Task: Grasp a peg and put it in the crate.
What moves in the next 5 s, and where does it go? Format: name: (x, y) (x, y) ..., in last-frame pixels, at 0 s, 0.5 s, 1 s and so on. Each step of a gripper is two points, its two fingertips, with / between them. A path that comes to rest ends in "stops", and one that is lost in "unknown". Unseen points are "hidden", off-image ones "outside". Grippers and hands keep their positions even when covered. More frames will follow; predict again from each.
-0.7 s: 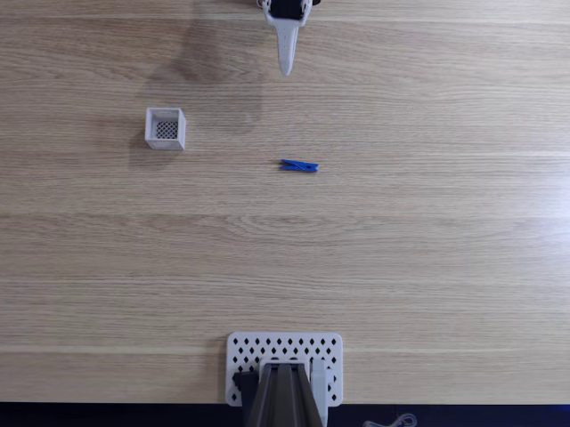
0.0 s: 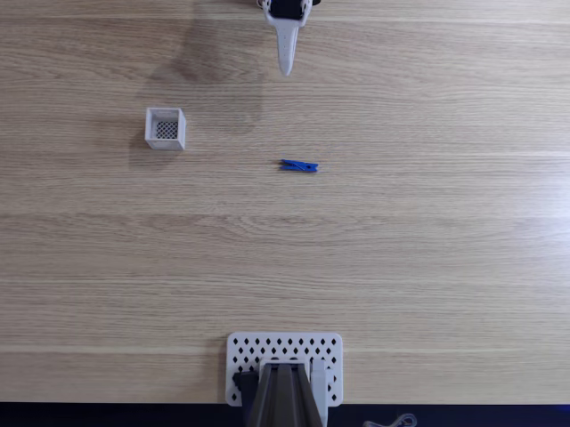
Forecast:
blue clothes peg: (299, 165) (299, 165) (299, 165) (299, 165) (299, 165) (299, 165) (299, 165) (299, 165) (299, 164) (293, 164) (267, 162)
gripper: (287, 75)/(287, 75) (298, 72)/(298, 73) (310, 109)/(310, 109) (318, 159)/(318, 159) (312, 158)/(312, 159) (304, 153)/(304, 168) (304, 154)/(304, 170) (305, 157)/(305, 173) (310, 159)/(310, 172) (310, 159)/(310, 163) (268, 164)/(268, 166)

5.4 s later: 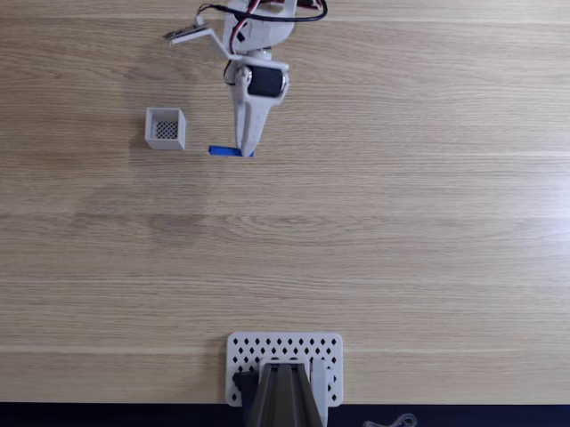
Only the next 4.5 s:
blue clothes peg: (231, 152) (177, 114) (142, 101) (151, 115) (159, 128) (162, 134) stops
gripper: (245, 148)/(247, 149) (177, 109)/(181, 112) (158, 105)/(161, 107) (167, 113)/(170, 115) (163, 121)/(172, 126) (163, 119)/(164, 120) (235, 115)/(235, 115) (298, 84)/(298, 84) (298, 79)/(298, 79) (299, 77)/(298, 78)

